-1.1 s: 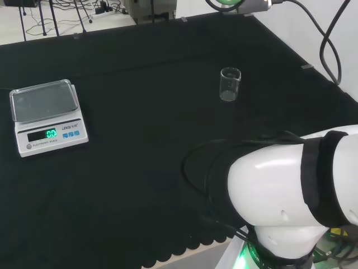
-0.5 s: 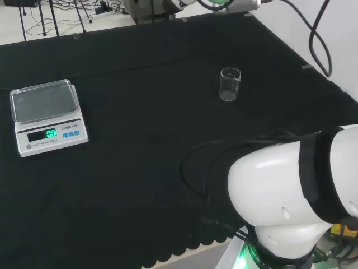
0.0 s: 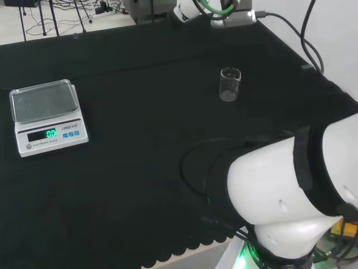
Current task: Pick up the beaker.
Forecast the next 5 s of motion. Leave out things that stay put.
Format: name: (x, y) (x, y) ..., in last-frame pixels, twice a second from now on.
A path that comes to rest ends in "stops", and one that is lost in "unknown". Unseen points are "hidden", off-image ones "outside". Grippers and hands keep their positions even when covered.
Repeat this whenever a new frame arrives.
robot's hand: outside (203, 19) (220, 40) (231, 47) (232, 59) (230, 63) (232, 67) (232, 74) (230, 78) (229, 86) (226, 82)

